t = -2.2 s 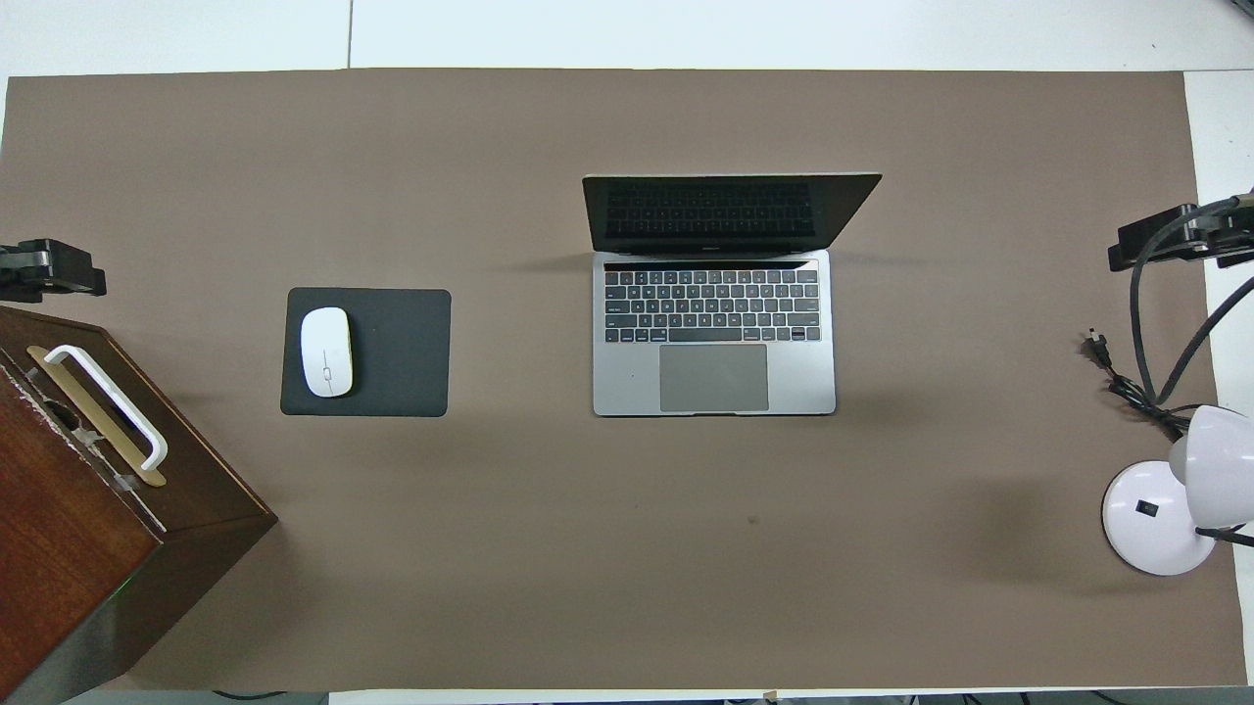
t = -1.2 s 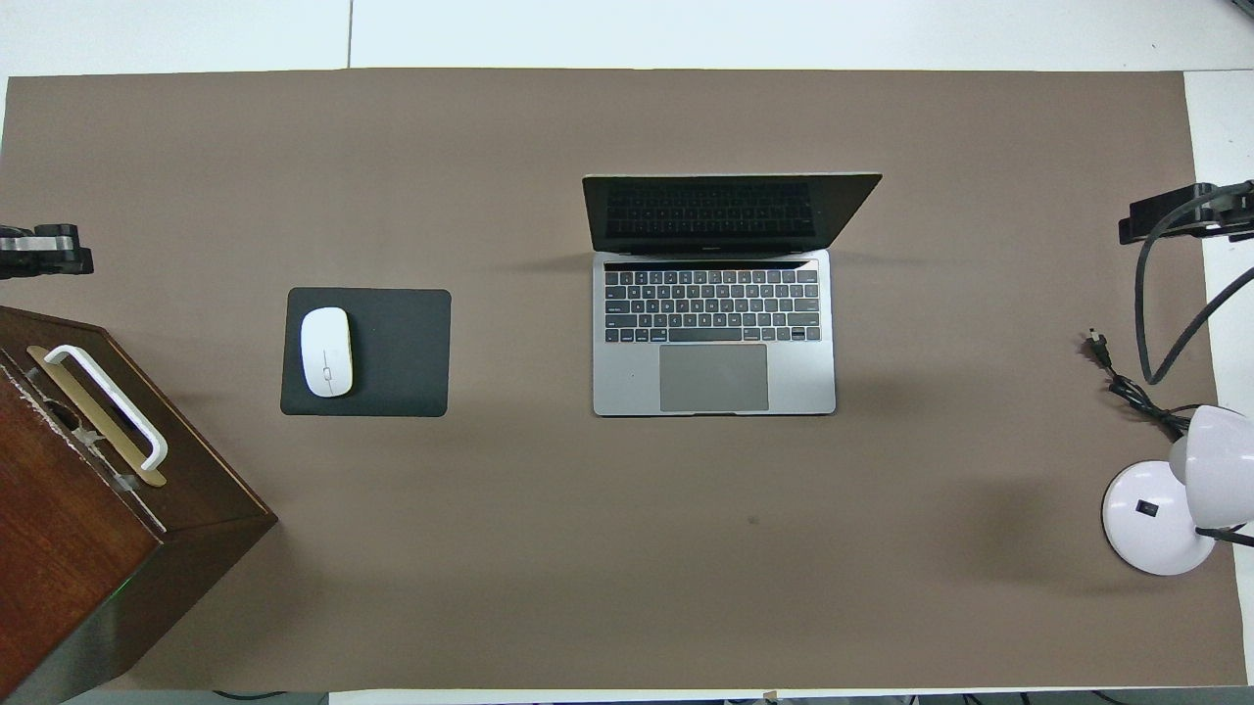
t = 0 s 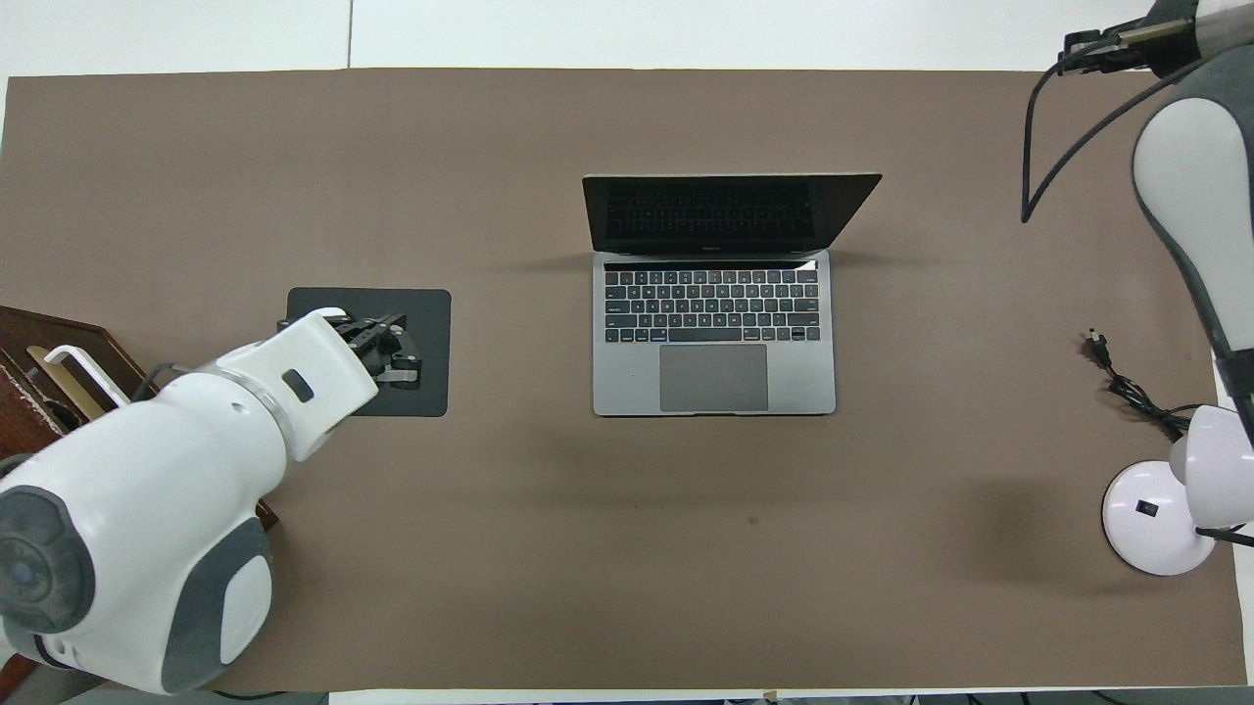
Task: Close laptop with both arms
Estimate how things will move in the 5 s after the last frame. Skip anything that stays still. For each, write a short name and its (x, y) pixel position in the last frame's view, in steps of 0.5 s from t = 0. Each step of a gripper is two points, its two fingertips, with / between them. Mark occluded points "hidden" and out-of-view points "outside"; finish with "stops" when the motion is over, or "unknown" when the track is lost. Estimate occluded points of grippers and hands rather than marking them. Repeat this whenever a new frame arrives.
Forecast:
silver laptop: (719, 292) (719, 292) (719, 292) (719, 292) (719, 292) (718, 298) (717, 316) (715, 331) stops
robot's left gripper: (398, 317)/(397, 317) (505, 353)/(505, 353) (581, 360)/(580, 359) (602, 368)/(602, 368) (611, 378)/(610, 377) stops
robot's right gripper: (1085, 57)/(1062, 60) (966, 6)/(965, 6) (783, 50)/(782, 50) (743, 71)/(743, 71) (726, 132)/(725, 133) (745, 178)/(744, 178) (747, 218)/(746, 217) (739, 266)/(738, 265) (736, 301)/(735, 301) (728, 320)/(728, 320) (729, 326)/(728, 326)

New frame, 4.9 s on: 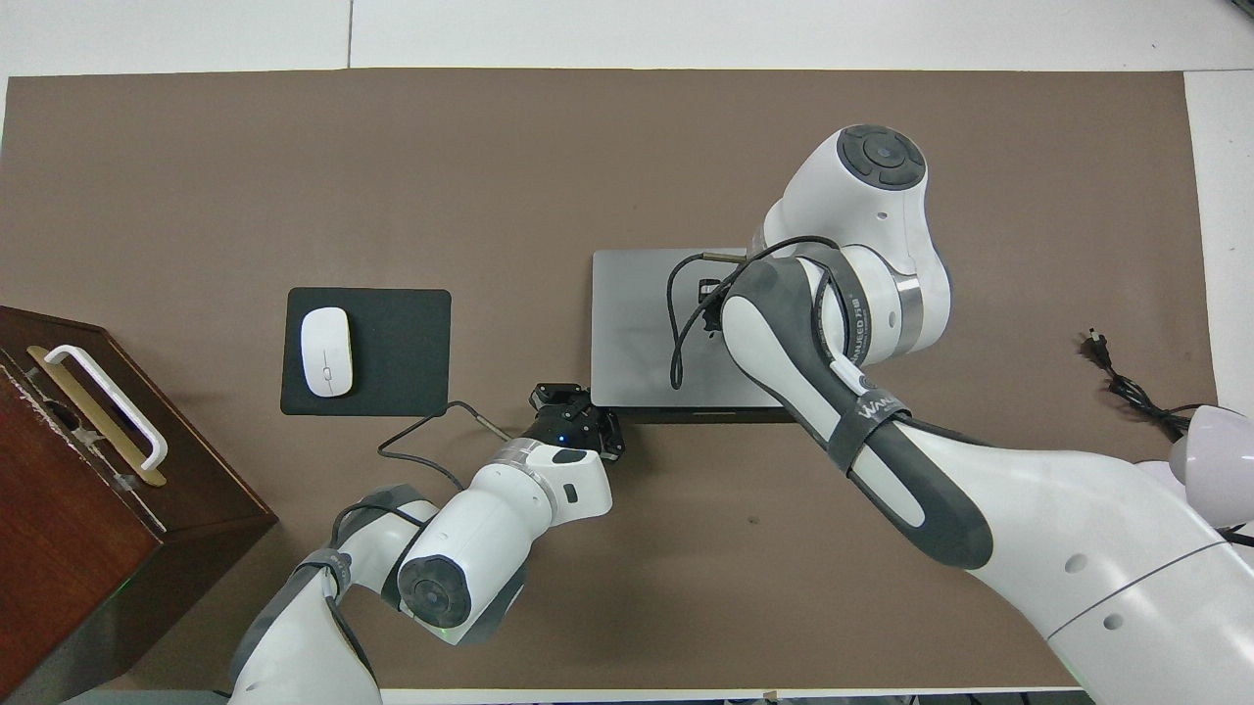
robot's left gripper: (608, 384)/(608, 384) (608, 384)/(608, 384) (608, 384)/(608, 384) (597, 382)/(597, 382) (518, 394)/(518, 393) (398, 399)/(394, 396) (308, 390)/(230, 366) (126, 352)/(24, 353) (32, 325)/outside stops
robot's right gripper: (729, 325)/(728, 325) (736, 316)/(735, 316) (822, 217)/(812, 216) (1055, 154)/(972, 156) (1204, 179)/(1095, 177) (1250, 211)/(1135, 207) (1229, 274)/(1116, 270) (1209, 307)/(1099, 303) (1207, 322)/(1098, 319) stops

